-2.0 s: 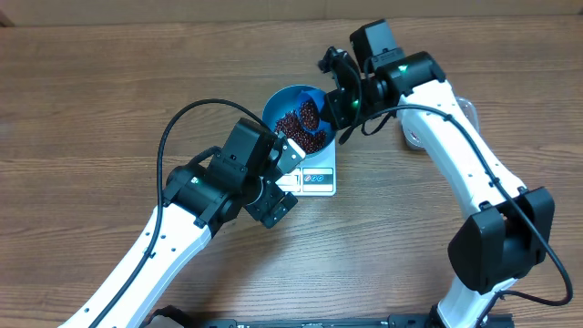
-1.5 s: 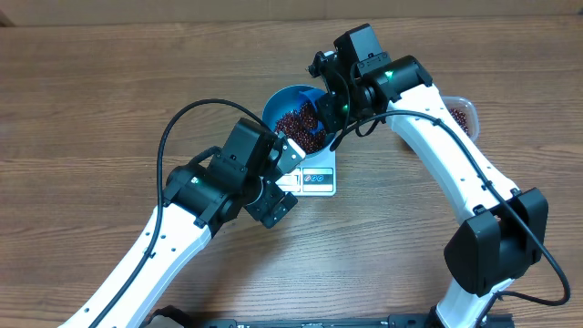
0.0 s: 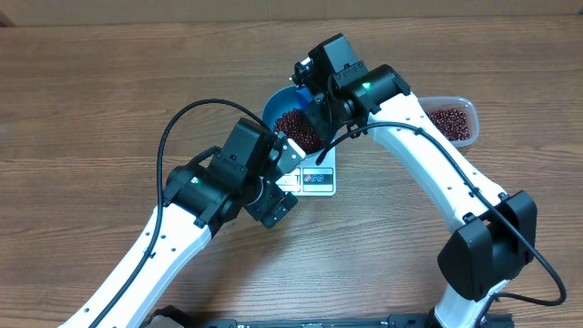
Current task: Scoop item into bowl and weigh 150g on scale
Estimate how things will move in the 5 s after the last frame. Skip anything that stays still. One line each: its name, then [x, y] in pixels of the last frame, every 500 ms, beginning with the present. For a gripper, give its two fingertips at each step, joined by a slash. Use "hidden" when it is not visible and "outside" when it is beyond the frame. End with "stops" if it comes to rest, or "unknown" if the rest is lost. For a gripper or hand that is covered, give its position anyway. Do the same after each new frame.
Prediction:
blue plastic scoop: [311, 108] [313, 107] [315, 107] [315, 107] [315, 107] [315, 107] [313, 107] [312, 107] [317, 105] [347, 91] [378, 77]
robot's right gripper: [321, 115]/[321, 115] [322, 115]/[322, 115] [325, 113]/[325, 113] [326, 113]/[326, 113] [325, 113]/[325, 113] [326, 113]/[326, 113] [324, 114]/[324, 114] [321, 116]/[321, 116] [321, 116]/[321, 116] [317, 98]/[317, 98] [393, 69]/[393, 69]

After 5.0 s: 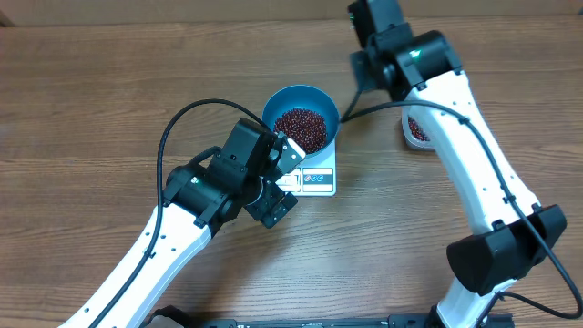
blue plastic scoop: [378, 77] [452, 103] [456, 122] [442, 126] [435, 126] [430, 125] [431, 123] [439, 122] [452, 111] [450, 94] [406, 90]
robot's right gripper: [393, 69]/[393, 69] [467, 96]/[467, 96] [451, 121]/[451, 121] [438, 127]/[438, 127] [425, 127]/[425, 127] [417, 126]/[417, 126] [427, 124]/[427, 124] [440, 127]/[440, 127] [458, 120]/[458, 120] [459, 103]/[459, 103] [408, 98]/[408, 98]

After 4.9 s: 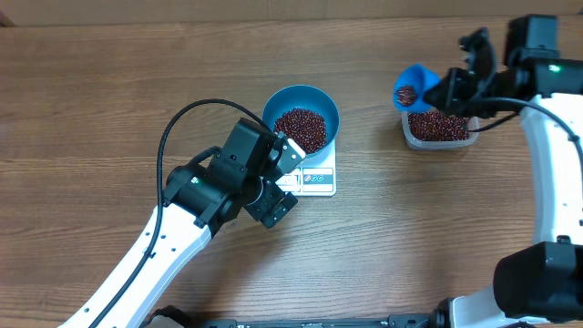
blue plastic scoop: [418, 89] [359, 95] [348, 96] [338, 97] [334, 95] [329, 96] [328, 97] [326, 98] [328, 97] stops
robot's right gripper: [421, 98]/[421, 98] [367, 105]/[367, 105] [351, 110]/[351, 110] [345, 110]/[345, 110] [341, 108]/[341, 108] stops

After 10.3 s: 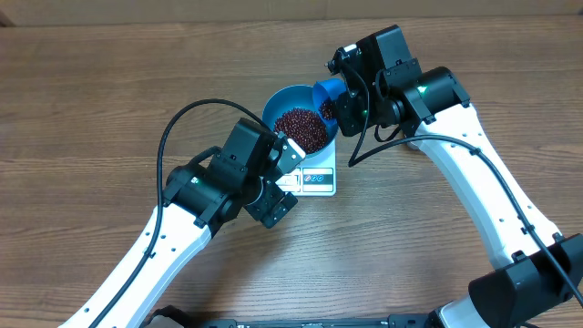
blue plastic scoop: [332, 101] [322, 105] [312, 109] [308, 109] [314, 106] [322, 99] [326, 96] [329, 96] stops
robot's right gripper: [340, 113]/[340, 113] [326, 119]/[326, 119] [321, 121]/[321, 121] [320, 118]/[320, 118] [325, 116]/[325, 116] [334, 109]/[334, 109] [336, 108]/[336, 108] stops

